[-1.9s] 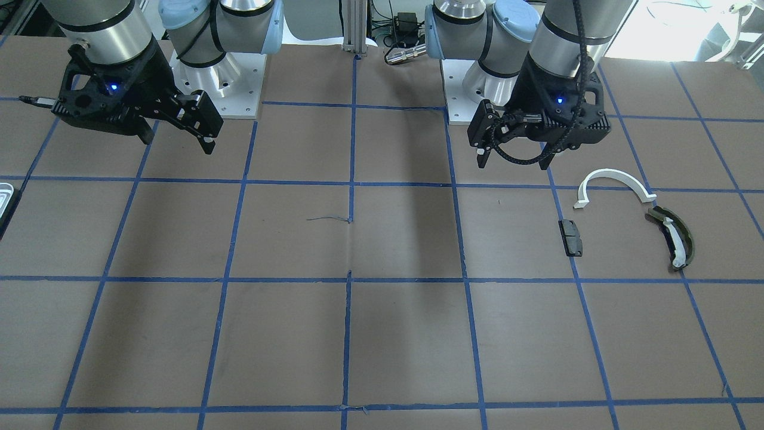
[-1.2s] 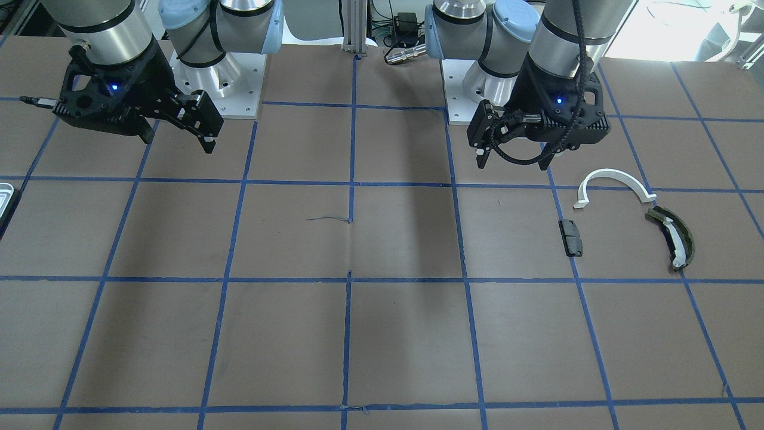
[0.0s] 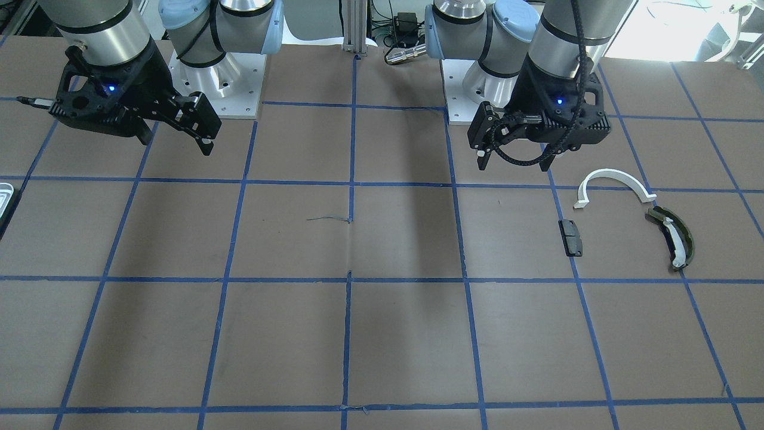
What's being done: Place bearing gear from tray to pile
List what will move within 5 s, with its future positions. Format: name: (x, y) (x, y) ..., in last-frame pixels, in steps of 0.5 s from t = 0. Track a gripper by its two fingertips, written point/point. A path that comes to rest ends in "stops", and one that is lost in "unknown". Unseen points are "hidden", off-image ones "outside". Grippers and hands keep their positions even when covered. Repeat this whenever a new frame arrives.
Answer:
robot's right gripper: (207, 150)/(152, 141) (157, 161)/(105, 146) (31, 174)/outside outside outside outside outside outside outside outside (58, 273)/(47, 269)

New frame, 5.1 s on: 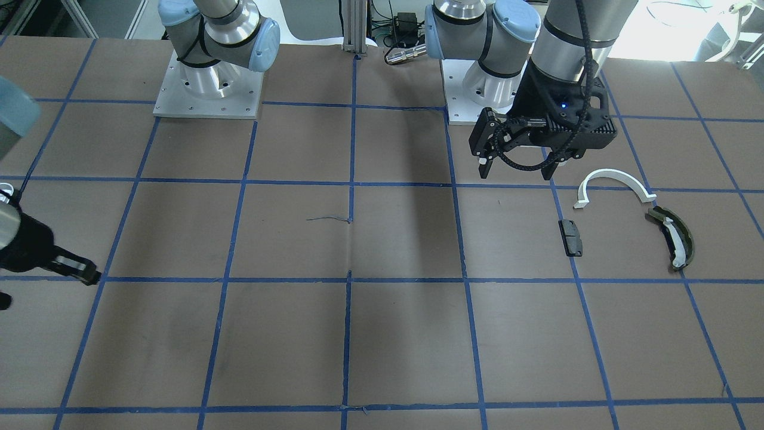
robot's left gripper: (541, 177)/(484, 175) (542, 182)/(484, 180) (541, 182)/(484, 180) (544, 182)/(487, 181) (514, 210)/(466, 211) (463, 226)/(423, 229) (405, 223)/(367, 226) (389, 232)/(351, 236) (388, 239)/(349, 242) (383, 240)/(350, 243) (370, 241)/(358, 242)
robot's right gripper: (93, 277)/(82, 274) (241, 269)/(230, 265) (323, 242)/(313, 240) (351, 229)/(341, 227) (363, 231)/(352, 229) (350, 248)/(314, 244) (247, 262)/(202, 259) (114, 250)/(63, 260) (36, 222)/outside outside outside

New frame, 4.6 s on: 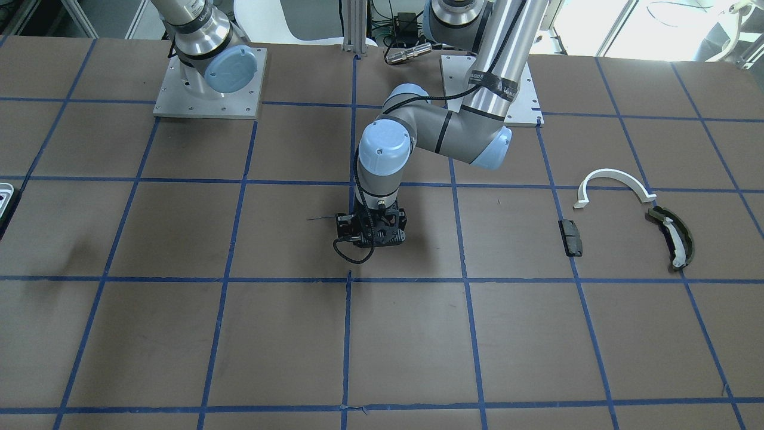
robot's left gripper: (382, 240)/(351, 243) (370, 242)/(358, 243) (396, 255)/(382, 256) (498, 268)/(484, 267) (592, 268)/(578, 265) (615, 265)/(600, 263) (624, 263)/(591, 258) (595, 250)/(550, 243) (553, 210)/(502, 208) (524, 181)/(470, 175) (520, 173)/(466, 167)
robot's right gripper: outside outside outside outside outside outside outside outside (47, 239)/(40, 249) (179, 261)/(172, 271) (282, 252)/(274, 261)

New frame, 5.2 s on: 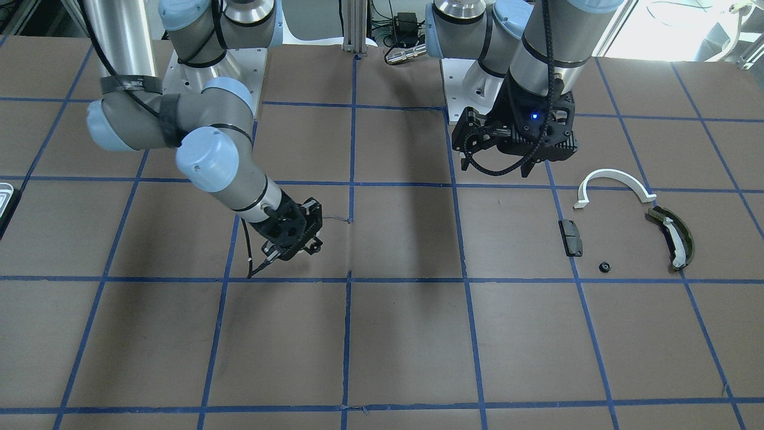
robot's left gripper: (520, 174)/(465, 167) (520, 175)/(465, 168) (517, 177)/(464, 171) (481, 178)/(431, 172) (428, 202)/(384, 199) (398, 226)/(357, 224) (392, 238)/(352, 237) (383, 238)/(352, 236) (372, 239)/(362, 238) (405, 237)/(393, 235) (505, 213)/(494, 211)
robot's right gripper: (318, 243)/(310, 251) (366, 225)/(359, 232) (370, 229)/(363, 237) (359, 230)/(327, 257) (266, 221)/(222, 239) (191, 166)/(135, 172) (209, 156)/(155, 151) (215, 157)/(161, 152) (204, 151)/(149, 145) stops

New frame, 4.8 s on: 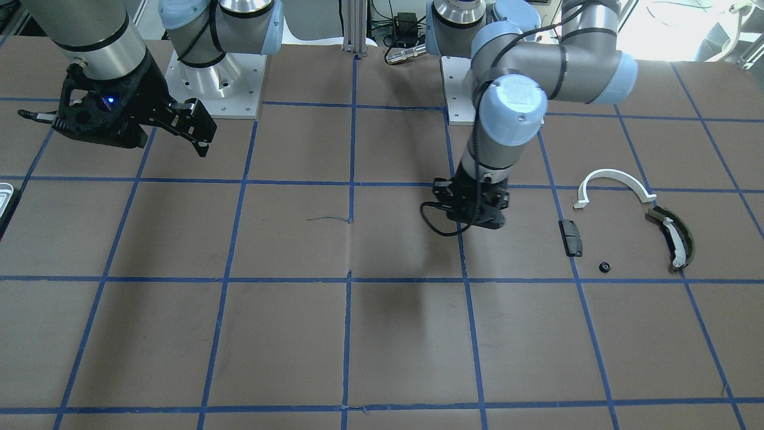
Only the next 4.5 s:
robot's left gripper: (465, 218)/(453, 216) (581, 214)/(570, 211) (629, 246)/(618, 243) (632, 258)/(620, 256) (651, 251)/(612, 243) (637, 205)/(589, 200) (572, 160)/(513, 161) (532, 169)/(475, 171) (526, 161)/(471, 163) (524, 158)/(470, 160)

